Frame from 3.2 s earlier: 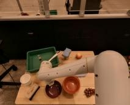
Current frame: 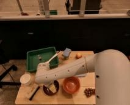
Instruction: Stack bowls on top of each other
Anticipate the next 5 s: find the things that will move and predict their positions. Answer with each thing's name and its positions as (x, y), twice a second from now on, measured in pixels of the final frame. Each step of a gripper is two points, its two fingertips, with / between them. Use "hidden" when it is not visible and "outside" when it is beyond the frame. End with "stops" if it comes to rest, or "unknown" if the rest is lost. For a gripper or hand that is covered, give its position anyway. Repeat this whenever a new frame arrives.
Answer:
dark purple bowl: (51, 87) (51, 87) (51, 87) (51, 87) (51, 87) (51, 87) (51, 87) (51, 87) (51, 87) (50, 87) (48, 86)
robot's right gripper: (54, 91)/(46, 80) (49, 90)/(41, 78) (47, 89)/(41, 76) (48, 86)/(43, 73) (49, 85)/(46, 72) (51, 86)/(48, 73) (51, 86)/(49, 74) (51, 82)/(50, 78) (50, 80)/(50, 79) (48, 80)/(48, 79) (46, 80)/(46, 79)

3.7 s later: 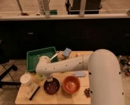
dark purple bowl: (52, 86) (51, 87) (49, 87) (47, 86) (48, 82) (51, 77) (55, 73) (61, 73) (67, 74) (70, 77) (71, 78)
robot's right gripper: (50, 80)/(50, 79) (49, 80)/(49, 80) (47, 80)/(47, 79) (45, 79)/(45, 78) (43, 76)/(43, 75) (46, 69)/(46, 68) (52, 66)/(52, 66) (59, 66)/(59, 65) (64, 67)/(64, 66) (67, 70)/(67, 69) (68, 71)/(68, 71)

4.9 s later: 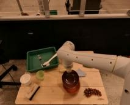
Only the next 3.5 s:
dark purple bowl: (70, 78) (71, 79) (72, 80) (73, 81) (73, 82) (73, 82) (72, 83) (72, 84)
robot's right gripper: (68, 71)/(68, 70) (69, 72)/(69, 71) (70, 73)/(69, 73) (71, 74)/(71, 74) (71, 75)/(71, 74) (72, 79)/(71, 72) (73, 81)/(70, 70) (73, 81)/(70, 70)

